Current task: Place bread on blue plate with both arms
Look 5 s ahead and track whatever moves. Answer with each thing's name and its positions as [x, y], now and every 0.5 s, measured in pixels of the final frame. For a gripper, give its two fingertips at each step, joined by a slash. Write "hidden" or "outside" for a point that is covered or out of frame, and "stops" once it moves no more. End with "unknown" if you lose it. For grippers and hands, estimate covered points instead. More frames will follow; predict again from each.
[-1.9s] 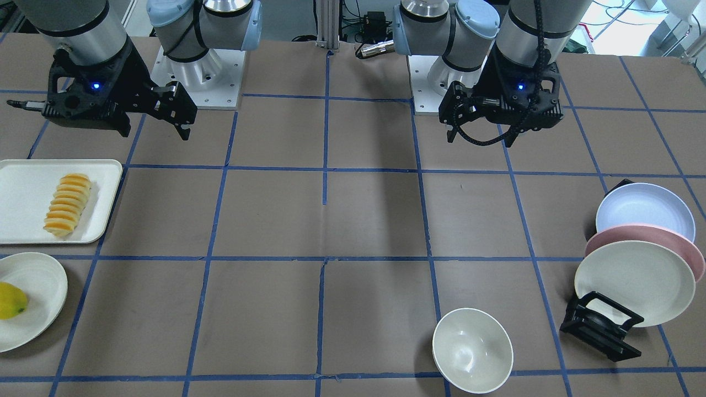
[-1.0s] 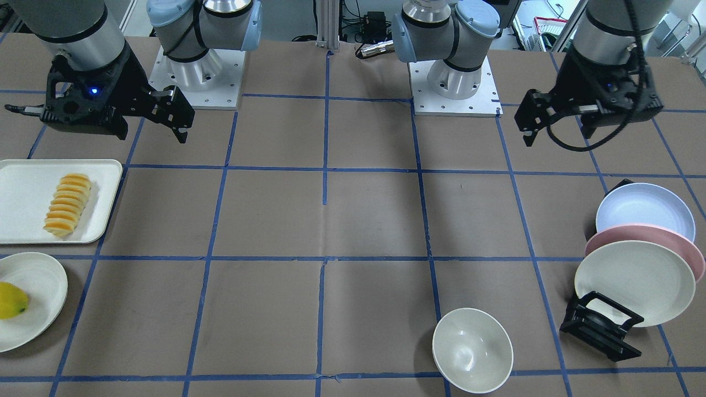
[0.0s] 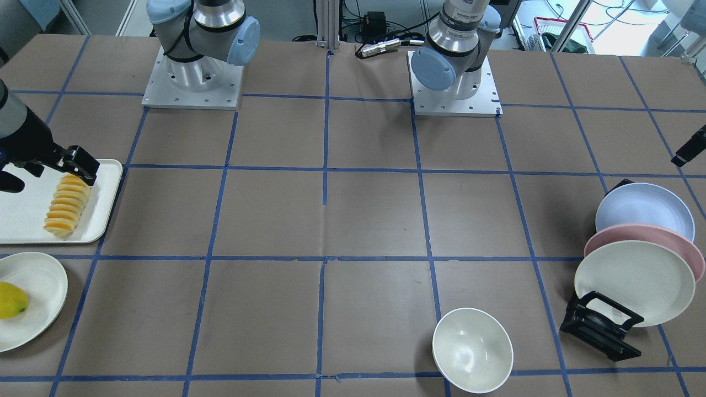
ridged bread loaf: [67, 205] [67, 205] [67, 205] [67, 205] [67, 205] [68, 203] [70, 199] [71, 196] [87, 191] [116, 184] [143, 182]
blue plate: [645, 216] [645, 216] [645, 216] [645, 216] [645, 216] [646, 216] [646, 216] [646, 215] [646, 201] [645, 173] [582, 172]
robot's left gripper: [704, 141]/[677, 163] [688, 163]/[666, 184] [691, 181]/[670, 201] [685, 187]/[666, 205] [679, 190]/[666, 203] [673, 195]/[666, 201] [670, 198]/[668, 200] [670, 200]/[670, 200] [682, 193]/[682, 193] [691, 159]/[691, 159] [639, 124]/[639, 124]
robot's right gripper: [94, 182]/[45, 174] [83, 192]/[39, 188] [80, 198]/[39, 196] [82, 206]/[42, 204] [87, 209]/[49, 208] [84, 209]/[62, 208] [74, 204]/[65, 204] [76, 198]/[69, 197] [86, 197]/[80, 196] [118, 190]/[111, 189] [150, 188]/[144, 186]

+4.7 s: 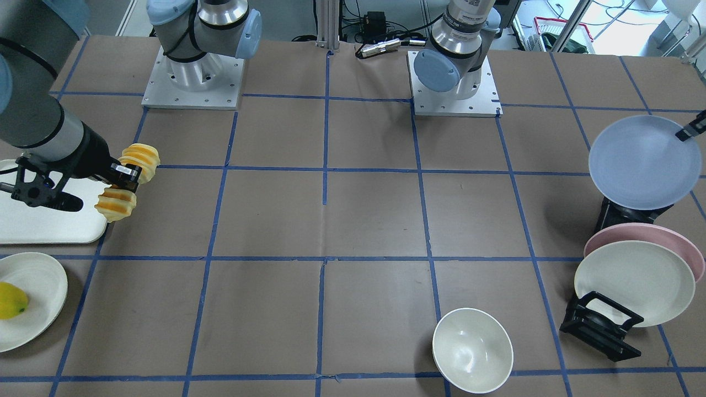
ridged bread loaf: [128, 182] [153, 181] [178, 181] [187, 182] [196, 184] [228, 189] [259, 197] [288, 208] [318, 218] [327, 223] [327, 226]
blue plate: [644, 162] [539, 179] [434, 196] [371, 217] [325, 237] stops
robot's left gripper: [681, 139]/[681, 139] [600, 129]/[600, 129] [478, 171]/[478, 171] [399, 212]/[399, 212] [364, 218]/[364, 218] [364, 218]/[358, 219] [414, 203]/[376, 213] [499, 153]/[451, 156] [505, 131]/[453, 128] [497, 129]/[443, 125] [515, 125]/[460, 122]
robot's right gripper: [135, 189]/[128, 187] [160, 188]/[153, 186] [188, 187]/[181, 185] [193, 187]/[187, 186] [201, 189]/[195, 187] [225, 192]/[219, 191] [276, 204]/[269, 203] [322, 218]/[315, 218] [332, 219]/[326, 219] [338, 224]/[323, 224] [346, 221]/[307, 222]

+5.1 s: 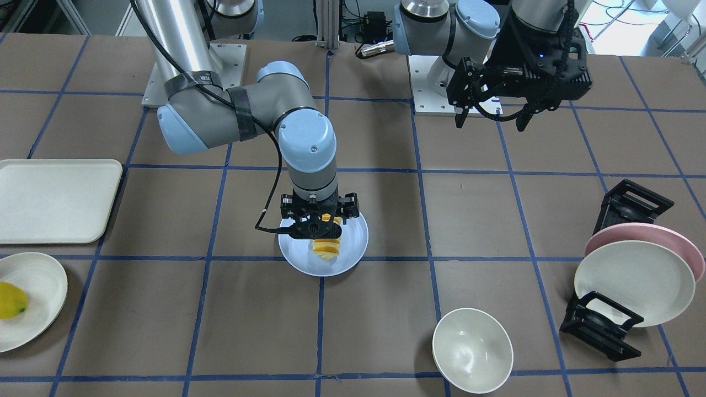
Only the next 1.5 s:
robot's left gripper: [515, 127]/[460, 124] [511, 137]/[455, 133] [504, 138]/[448, 134] [502, 135]/[447, 131]
robot's right gripper: [341, 219]/[301, 219] [274, 198]/[227, 196] [202, 159]/[151, 153] [188, 136]/[135, 129]

